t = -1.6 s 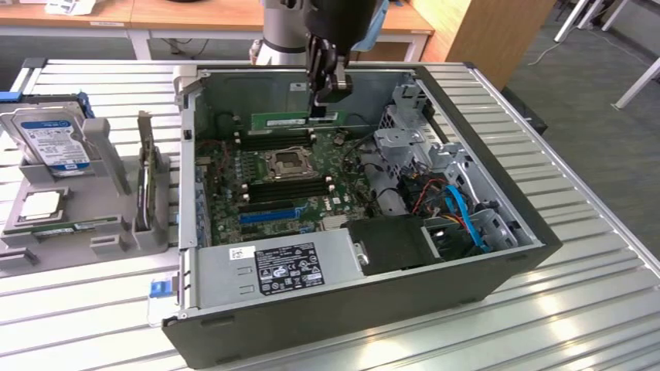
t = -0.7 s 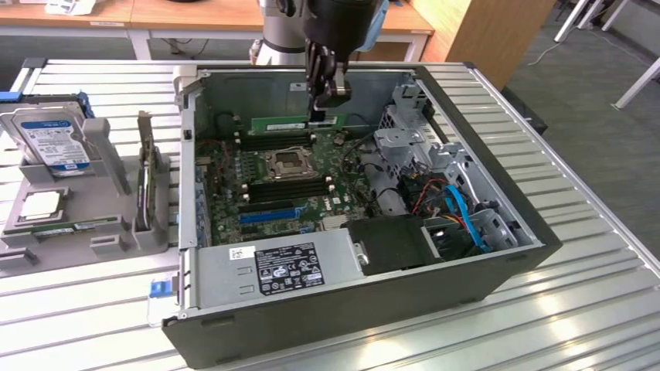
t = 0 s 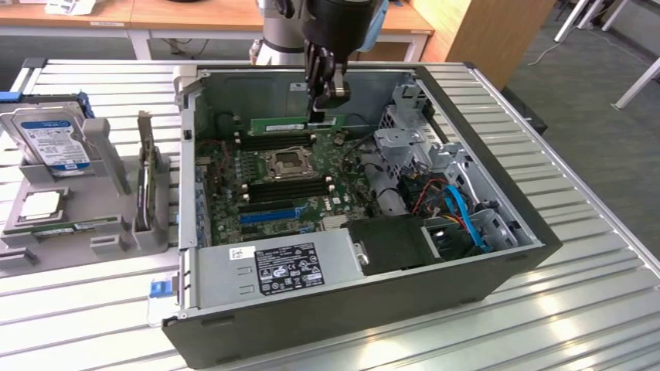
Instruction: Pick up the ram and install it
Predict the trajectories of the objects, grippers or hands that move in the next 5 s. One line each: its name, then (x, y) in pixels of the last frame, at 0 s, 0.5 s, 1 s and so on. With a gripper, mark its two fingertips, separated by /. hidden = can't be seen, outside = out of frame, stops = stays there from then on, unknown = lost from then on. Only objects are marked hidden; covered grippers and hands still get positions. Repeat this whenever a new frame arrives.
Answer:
green RAM stick: (297, 125) (296, 125) (295, 126) (295, 128) (294, 129) (294, 131) (294, 131) (294, 133) (293, 136) stops
gripper: (313, 119)/(313, 120) (311, 120)/(311, 121) (311, 120)/(311, 121) (310, 125)/(310, 126) (310, 125)/(310, 126) (310, 125)/(310, 126) (310, 125)/(310, 126) (310, 126)/(310, 127) (309, 129)/(309, 130) (309, 132)/(309, 133) (308, 135)/(309, 136)

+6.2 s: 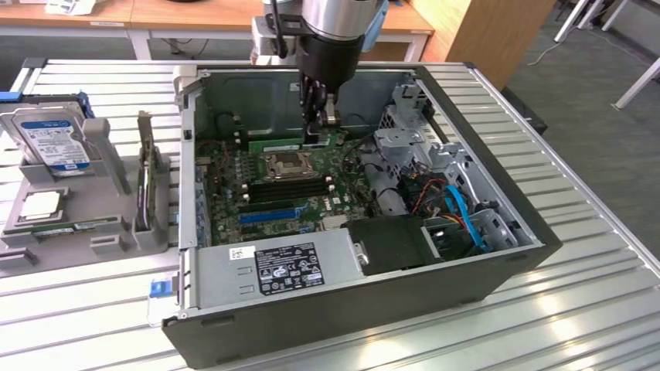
green RAM stick: (292, 145) (291, 148) (291, 152) (291, 154) (291, 156) (291, 158) (291, 160) (290, 163) stops
gripper: (307, 141)/(308, 142) (307, 144)/(307, 145) (307, 147)/(307, 148) (306, 150)/(307, 150) (306, 152)/(306, 152) (306, 153)/(306, 154) (305, 156)/(306, 156) (305, 158)/(305, 159) stops

